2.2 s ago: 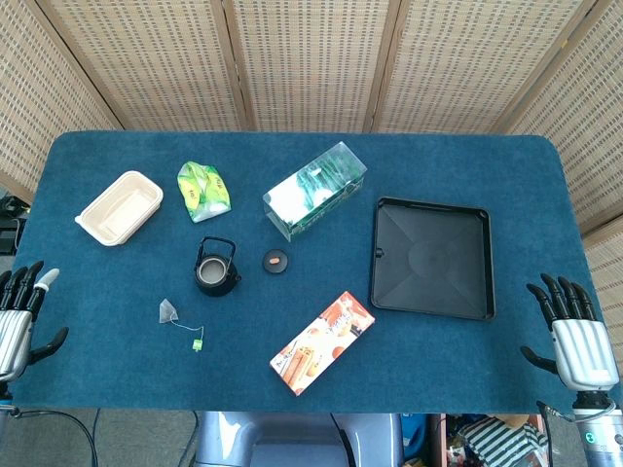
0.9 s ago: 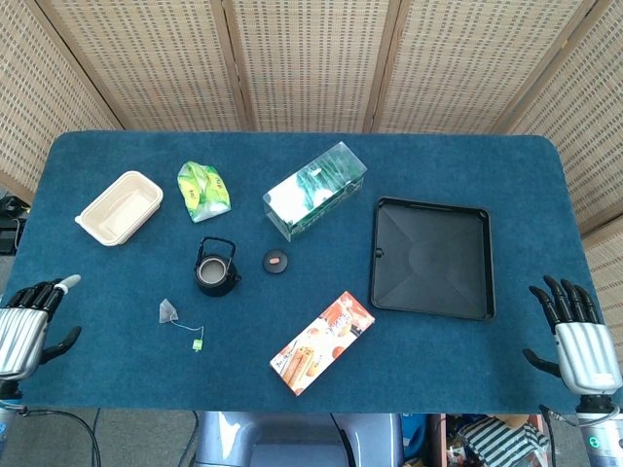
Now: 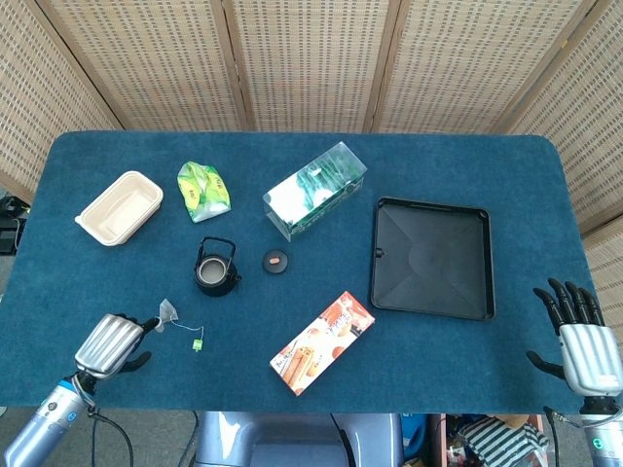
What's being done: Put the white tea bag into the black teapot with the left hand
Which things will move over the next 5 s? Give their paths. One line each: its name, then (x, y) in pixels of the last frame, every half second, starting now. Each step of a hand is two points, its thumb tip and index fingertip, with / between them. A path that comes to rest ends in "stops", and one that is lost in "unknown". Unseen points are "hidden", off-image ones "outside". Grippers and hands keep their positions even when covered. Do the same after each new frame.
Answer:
left robot hand: (149, 354)/(161, 329) (174, 352)/(181, 336) (192, 348)/(194, 338) (196, 349)/(198, 340) (200, 348)/(203, 340) (200, 348)/(203, 340) (199, 348)/(203, 337) (199, 349)/(203, 338) (200, 348)/(202, 342) (199, 349)/(199, 346) (199, 342)/(198, 339)
right robot hand: (528, 352)/(534, 289) (530, 354)/(537, 291) (533, 355)/(541, 292) (537, 358)/(546, 294) (541, 360)/(551, 297) (543, 362)/(555, 298) (543, 362)/(555, 299) (545, 363)/(556, 299) (546, 365)/(559, 301) stops

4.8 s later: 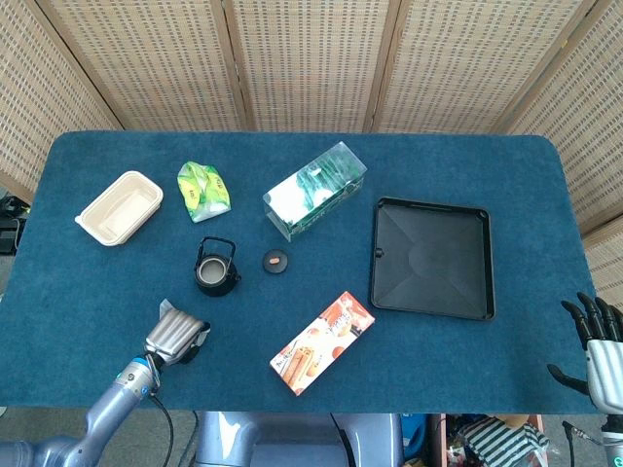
white tea bag: (169, 313) hidden (180, 311) (227, 297) (215, 275) stops
left robot hand: (198, 348)/(198, 344) (201, 334)/(199, 330) (196, 308)/(195, 305) (201, 287)/(200, 282) (201, 261)/(202, 255) (200, 257)/(200, 252) (194, 269)/(193, 264) (199, 298)/(197, 294) (199, 321)/(214, 305) (196, 309)/(216, 282) (184, 300)/(204, 271)

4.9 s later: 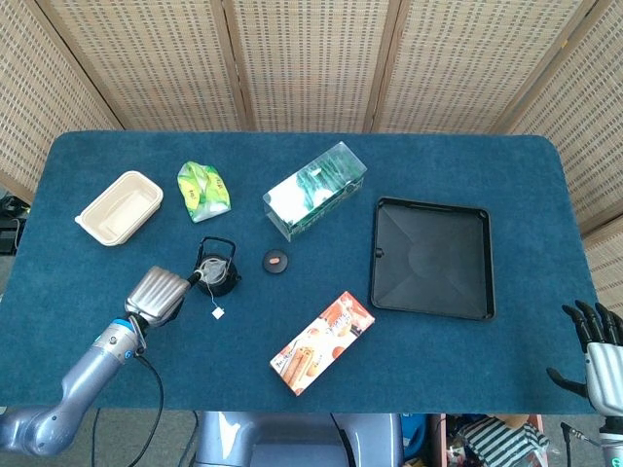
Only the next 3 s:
left robot hand: (183, 301)/(203, 271) (188, 299)/(207, 271) (191, 300)/(208, 273) (191, 296)/(210, 267) (172, 284)/(194, 249) (125, 286)/(137, 246) (95, 304)/(99, 258)
right robot hand: (547, 369)/(563, 306) (547, 369)/(563, 306) (548, 370)/(564, 308) (549, 370)/(566, 308) (549, 365)/(564, 302) (546, 359)/(560, 295) (536, 354)/(547, 289)

